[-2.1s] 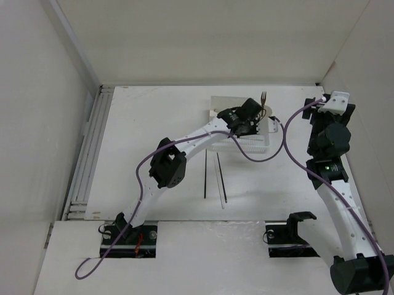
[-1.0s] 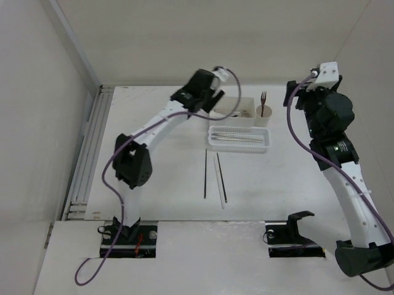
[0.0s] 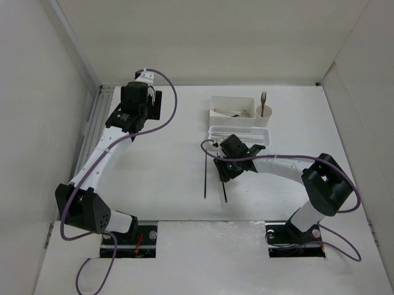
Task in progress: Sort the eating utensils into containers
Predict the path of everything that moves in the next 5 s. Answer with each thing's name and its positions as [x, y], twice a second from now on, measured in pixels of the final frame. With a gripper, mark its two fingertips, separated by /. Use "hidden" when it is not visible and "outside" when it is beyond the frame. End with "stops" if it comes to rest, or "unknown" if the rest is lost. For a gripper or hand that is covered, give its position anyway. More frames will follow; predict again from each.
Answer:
black chopstick: [222, 178] [222, 178] [224, 177] [227, 168] [233, 149] [239, 134] stops
black chopstick: [206, 173] [206, 173] [206, 173] [206, 173] [206, 173] [206, 173] [206, 173] [206, 173] [205, 173] [189, 176] [172, 178]
robot's left gripper: [132, 106]/[154, 109] [133, 107]/[154, 110] [133, 107]/[154, 110] [133, 107]/[154, 110] [133, 107]/[154, 110] [127, 108]/[148, 110] [128, 109]/[149, 111] [127, 109]/[148, 111] [132, 109]/[153, 112] [140, 108]/[161, 113] [139, 108]/[159, 113]
robot's right gripper: [221, 180]/[227, 176] [220, 180]/[227, 176] [225, 174]/[225, 174] [233, 174]/[233, 174] [228, 147]/[228, 147] [240, 124]/[240, 124] [239, 133]/[239, 133] [238, 132]/[242, 117] [201, 172]/[215, 161] [212, 182]/[221, 176] [216, 181]/[218, 179]

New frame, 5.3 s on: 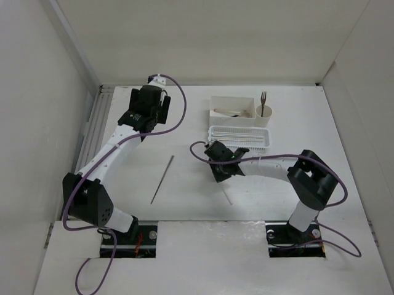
white chopstick: [219, 182] [231, 150] [238, 133] [239, 138] stops
black chopstick: [162, 179] [149, 182] [145, 183] [145, 183] [145, 183] [145, 183] hidden hidden hidden [210, 128] [234, 137]
robot's left gripper: [138, 109]/[158, 113] [137, 108]/[157, 113] [139, 120]/[157, 131] [144, 137]/[155, 151] [149, 160]/[145, 178] [153, 170]/[144, 182] [149, 180]/[143, 187] [143, 179]/[142, 181] [155, 150]/[155, 152] [209, 127]/[209, 128] [237, 138]/[237, 139]
robot's right gripper: [218, 178]/[218, 178] [217, 145]/[217, 145] [235, 118]/[235, 118] [235, 136]/[235, 135] [236, 136]/[237, 126] [239, 126]/[242, 116] [241, 127]/[244, 117] [240, 127]/[244, 117] [256, 108]/[263, 100] [290, 89]/[302, 85] [296, 88]/[310, 84]

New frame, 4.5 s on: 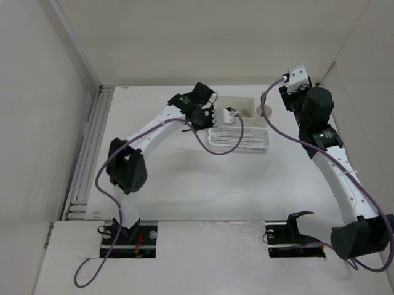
black chopstick: [208, 127] [234, 137] [238, 140] [238, 140] [239, 141] [239, 141] [239, 141] [239, 141] hidden hidden hidden
robot's left gripper: [205, 127]/[205, 129] [237, 137]/[237, 139] [237, 137]/[237, 139] [238, 140]/[238, 142] [243, 138]/[243, 140] [246, 137]/[247, 138] [253, 136]/[253, 138] [255, 134]/[255, 136] [254, 135]/[254, 137] [239, 143]/[239, 144] [238, 136]/[238, 138]
robot's right gripper: [288, 90]/[300, 85] [296, 87]/[310, 83] [298, 91]/[311, 86] [299, 91]/[313, 87] stops

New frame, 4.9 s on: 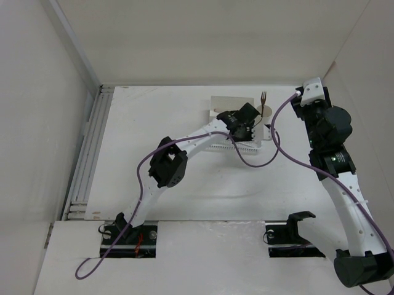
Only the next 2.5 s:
robot's left gripper: [239, 137]/[239, 138] [229, 140]/[229, 143] [228, 119]/[232, 140] [173, 70]/[196, 77] [150, 70]/[174, 71] [83, 98]/[110, 90]
robot's right gripper: [301, 93]/[316, 88] [300, 93]/[317, 87] [293, 95]/[322, 86] [298, 82]/[327, 80] [320, 95]/[350, 101] [311, 84]/[339, 91]

